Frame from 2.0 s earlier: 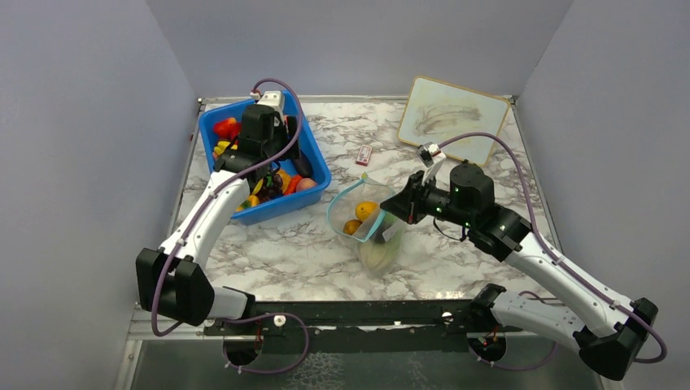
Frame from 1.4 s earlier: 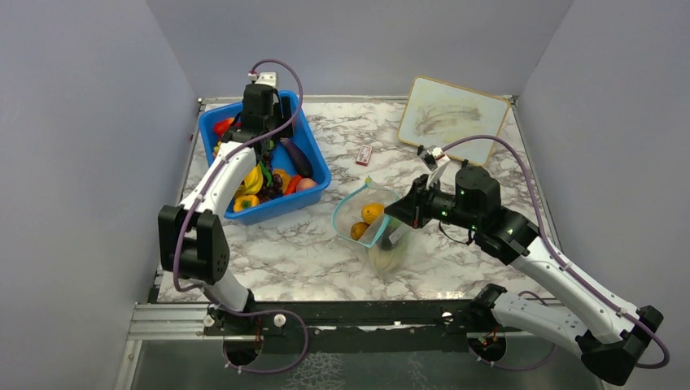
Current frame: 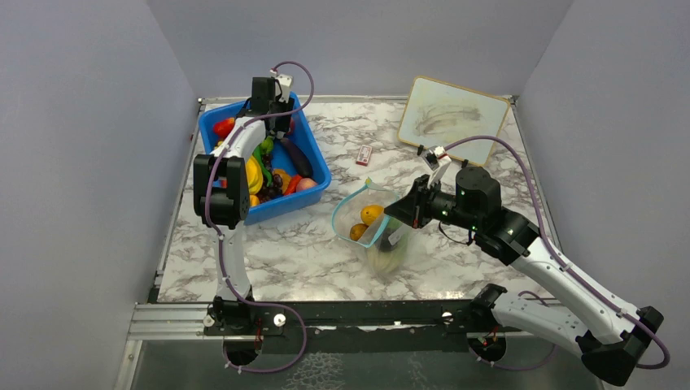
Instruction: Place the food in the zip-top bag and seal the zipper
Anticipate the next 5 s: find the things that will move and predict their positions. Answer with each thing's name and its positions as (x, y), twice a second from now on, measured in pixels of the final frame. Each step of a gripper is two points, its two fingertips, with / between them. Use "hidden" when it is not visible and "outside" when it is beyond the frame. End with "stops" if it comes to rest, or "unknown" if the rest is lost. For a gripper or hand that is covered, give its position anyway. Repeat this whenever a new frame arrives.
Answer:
clear zip-top bag with blue zipper: (373, 225) (373, 225) (373, 225) (374, 222) (380, 212) (384, 208) (382, 209) (381, 209) (378, 212) (381, 219) (386, 228)
white mushroom: hidden (279, 134) (279, 133) (276, 130) (269, 120) (289, 126) (329, 150) (349, 178) (361, 197) (373, 207) (383, 220)
bright orange fruit: (373, 215) (373, 215) (374, 214) (373, 211) (379, 200) (383, 195) (381, 196) (379, 197) (378, 198) hidden (378, 220)
small brownish-orange fruit: (359, 232) (359, 232) (359, 231) (359, 227) (365, 215) (369, 210) (368, 212) (367, 213) (365, 217) (367, 224) (372, 235)
pale green cabbage: (387, 249) (387, 249) (387, 249) (387, 246) (392, 235) (397, 231) (396, 231) (395, 231) (394, 233) (396, 240) (405, 249)
dark round fruit: (387, 241) (387, 241) (387, 241) (385, 238) (388, 228) (393, 224) (391, 224) (391, 224) (389, 226) (393, 232) (401, 242)
robot's left gripper: (272, 120)/(284, 123) (277, 124)/(282, 125) (277, 123)/(277, 123) (270, 128)/(270, 128) (259, 112)/(259, 112) (281, 118)/(281, 118) (321, 142)/(321, 142) (342, 168)/(342, 168) (356, 184)/(356, 184) (373, 195)/(373, 195) (387, 200)/(387, 200)
robot's right gripper: (385, 209)/(386, 208) (387, 209)/(387, 209) (388, 209)/(389, 209) (387, 204)/(388, 203) (391, 191)/(392, 191) (394, 189)/(395, 188) (391, 194)/(392, 194) (387, 195)/(388, 195) (381, 198)/(382, 197) (378, 201)/(379, 200) (377, 202)/(378, 202)

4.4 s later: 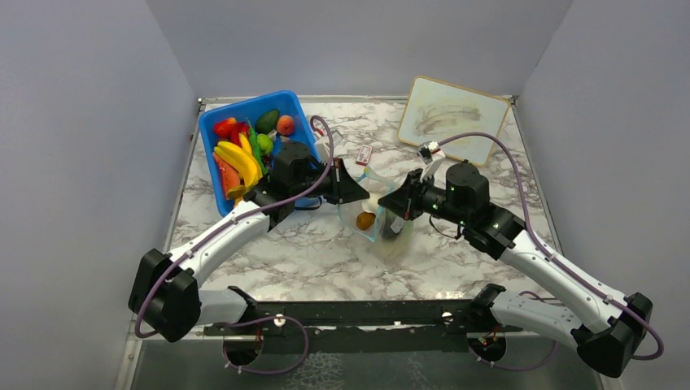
clear zip-top bag with blue zipper: (379, 217) (387, 229) (381, 223) stops
white mushroom: (371, 204) (383, 220) hidden hidden hidden hidden hidden hidden hidden hidden hidden
bright orange fruit: hidden (379, 223) (374, 210) hidden hidden (378, 206) stops
small brownish-orange fruit: (365, 221) (374, 237) (364, 226) (361, 222) (362, 223) (364, 221) stops
pale green cabbage: (394, 237) (408, 250) (396, 246) stops
dark round fruit: (390, 229) (404, 243) (388, 237) stops
robot's left gripper: (369, 194)/(369, 194) (387, 202)/(387, 202) (379, 188)/(379, 188) (383, 203)/(384, 204) (377, 201)/(387, 204) (361, 172)/(379, 180) (310, 142)/(329, 146) (276, 136)/(292, 133) (283, 144)/(297, 140) (285, 153)/(300, 148) (284, 150)/(295, 147)
robot's right gripper: (379, 200)/(380, 200) (378, 202)/(379, 202) (377, 200)/(378, 200) (377, 199)/(377, 199) (379, 200)/(380, 200) (388, 200)/(389, 200) (391, 201)/(392, 200) stops

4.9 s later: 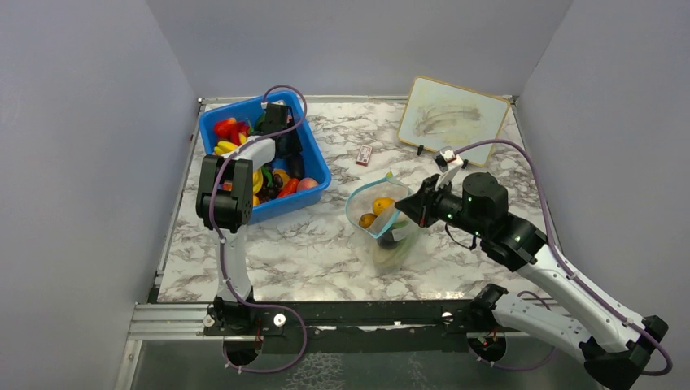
purple eggplant: (294, 156) (288, 150) (281, 141) (291, 135) (314, 152) (339, 171) (356, 180) (366, 195) (366, 200) (364, 210) (361, 222)
bright orange fruit: (384, 207) (382, 207) (378, 206) (377, 206) (377, 203) (373, 203) (371, 206) hidden hidden hidden (372, 227)
small brownish-orange fruit: (368, 221) (367, 221) (364, 221) (363, 221) (362, 217) (358, 217) (356, 221) hidden hidden hidden (367, 250)
pale green cabbage: (395, 245) (395, 245) (392, 245) (391, 243) (389, 240) (385, 239) (382, 242) (382, 244) (379, 245) (385, 246) (395, 248)
robot's left gripper: (286, 151)/(296, 148) (280, 141)/(290, 139) (273, 130)/(285, 128) (288, 123)/(299, 122) (317, 139)/(325, 141) (345, 161)/(351, 168) (362, 171)/(368, 179) (373, 184)/(378, 193) (369, 188)/(375, 200) (364, 206)/(371, 215) (363, 216)/(369, 226)
robot's right gripper: (396, 203)/(397, 202) (394, 202)/(395, 201) (389, 200)/(390, 200) (383, 201)/(384, 201) (383, 197)/(384, 196) (382, 200)/(383, 200) (380, 202)/(381, 201) (380, 202)/(381, 202) (378, 203)/(379, 203) (378, 196)/(379, 195) (379, 194)/(380, 194)

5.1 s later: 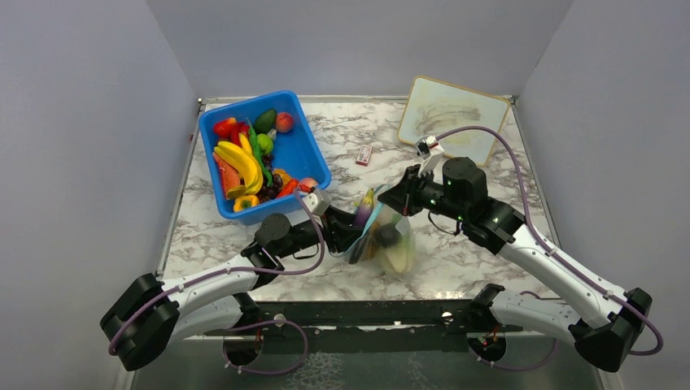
clear zip-top bag with blue zipper: (381, 232) (382, 227) (382, 223) (381, 221) (378, 219) (375, 209) (376, 186) (380, 175) (393, 199) (402, 224) (392, 248)
purple eggplant: (360, 224) (362, 222) (364, 219) (363, 217) (362, 214) (362, 210) (371, 193) (376, 188) (387, 207) (393, 228) (386, 248)
bright orange fruit: (372, 227) hidden hidden hidden (367, 204) (366, 196) (366, 169) (372, 158) (382, 188) (390, 218) (377, 242)
small brownish-orange fruit: (367, 250) hidden hidden hidden hidden hidden hidden (353, 192) hidden hidden hidden
pale green cabbage: (397, 248) (399, 243) (401, 237) (397, 236) (391, 236) (388, 223) (390, 181) (395, 162) (409, 202) (417, 245) (408, 267)
dark round fruit: (388, 236) (390, 230) (392, 225) (390, 223) (387, 223) (386, 221) hidden hidden hidden (417, 242) (409, 263)
robot's left gripper: (363, 220)/(369, 229) (371, 222)/(376, 232) (373, 212)/(380, 221) (359, 196)/(375, 206) (330, 200)/(352, 209) (367, 195)/(367, 195) (377, 184)/(377, 184) (388, 169)/(388, 169) (377, 185)/(388, 191) (352, 197)/(356, 227) (356, 213)/(354, 235)
robot's right gripper: (380, 194)/(381, 194) (381, 194)/(382, 194) (378, 196)/(379, 196) (381, 193)/(382, 193) (387, 192)/(388, 192) (374, 204)/(375, 204) (388, 181)/(389, 181) (375, 180)/(376, 179) (386, 195)/(387, 194) (406, 211)/(407, 209) (397, 229)/(397, 228)

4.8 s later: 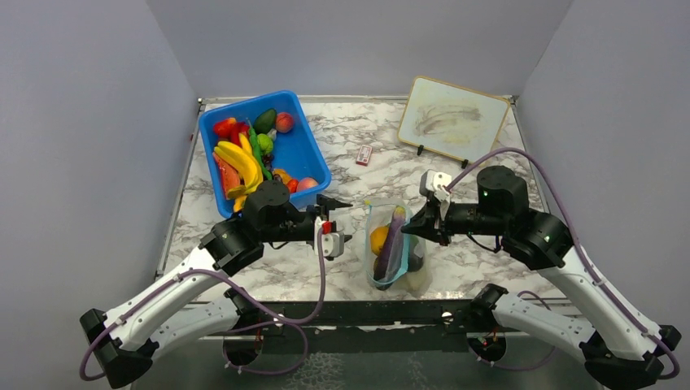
clear zip-top bag with blue zipper: (396, 246) (385, 252) (381, 266) (381, 269) (381, 271) (378, 276) (355, 295) stops
purple eggplant: (390, 245) (378, 255) (377, 269) (377, 271) (374, 275) (370, 286) (341, 314) (341, 315) (341, 315) (341, 315) (339, 308)
bright orange fruit: (381, 239) (370, 246) (365, 260) (365, 261) (364, 264) (359, 272) (338, 295) (337, 295) hidden hidden hidden
small brownish-orange fruit: hidden hidden (367, 285) (367, 286) (368, 285) hidden (372, 309) (372, 309) hidden hidden hidden
pale green cabbage: (413, 266) (399, 269) (395, 271) (398, 274) (397, 272) (394, 268) (376, 274) (378, 275) (378, 273) (377, 271) (378, 266)
dark round fruit: (413, 261) (400, 268) (398, 276) (399, 277) (398, 277) (395, 276) hidden hidden hidden hidden hidden
robot's left gripper: (354, 208)/(353, 236) (355, 216)/(354, 244) (350, 207)/(351, 234) (353, 225)/(350, 249) (353, 237)/(353, 237) (356, 213)/(356, 213) (358, 213)/(359, 216) (314, 165)/(329, 174) (284, 152)/(308, 157) (280, 158)/(304, 163) (281, 166)/(303, 173)
robot's right gripper: (401, 227)/(401, 225) (386, 243)/(386, 241) (389, 255)/(389, 253) (389, 255)/(389, 253) (388, 240)/(388, 238) (397, 206)/(406, 192) (386, 224)/(397, 212) (350, 269)/(357, 255) (318, 322)/(323, 304) (318, 322)/(322, 308) (329, 301)/(329, 300)

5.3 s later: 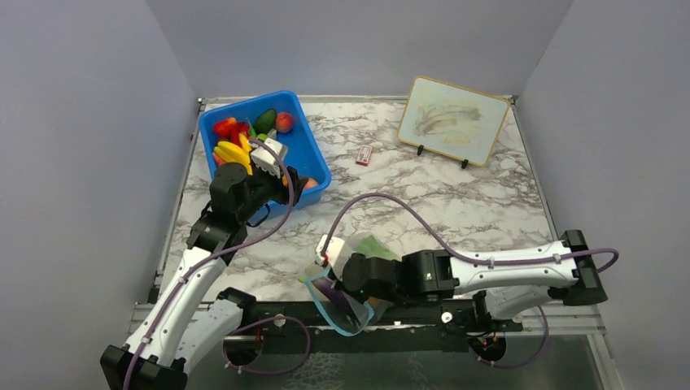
clear zip-top bag with blue zipper: (356, 284) (365, 269) (368, 259) (370, 255) (370, 255) (370, 254) (365, 248) (341, 233) (351, 226) stops
purple eggplant: (337, 301) (343, 272) (347, 263) (353, 261) (355, 260) (357, 259) (356, 251) (343, 240) (351, 230) stops
bright orange fruit: hidden (348, 259) (353, 252) (357, 248) (358, 248) (359, 245) (357, 231) (325, 223) (333, 215) stops
small brownish-orange fruit: (375, 302) hidden hidden hidden hidden hidden hidden (325, 254) hidden hidden (341, 245)
pale green cabbage: (381, 262) (392, 268) (397, 261) (401, 254) (402, 253) (399, 250) (373, 236) (332, 229) (350, 218) (354, 216) (347, 220)
dark round fruit: hidden hidden hidden hidden hidden hidden hidden (348, 234) (361, 228) stops
robot's left gripper: (288, 166)/(308, 176) (320, 189)/(328, 207) (329, 210)/(328, 232) (325, 218)/(322, 239) (325, 228)/(322, 248) (332, 234)/(331, 239) (337, 221)/(337, 222) (341, 200)/(341, 201) (338, 195)/(338, 196) (338, 194)/(338, 194) (331, 195)/(332, 196)
robot's right gripper: (338, 279)/(338, 278) (355, 244)/(356, 243) (363, 234)/(363, 232) (366, 229)/(367, 228) (368, 229)/(369, 227) (369, 229)/(369, 227) (374, 220)/(382, 203) (382, 219)/(397, 205) (379, 232)/(390, 233) (372, 249)/(376, 250) (399, 223)/(400, 223)

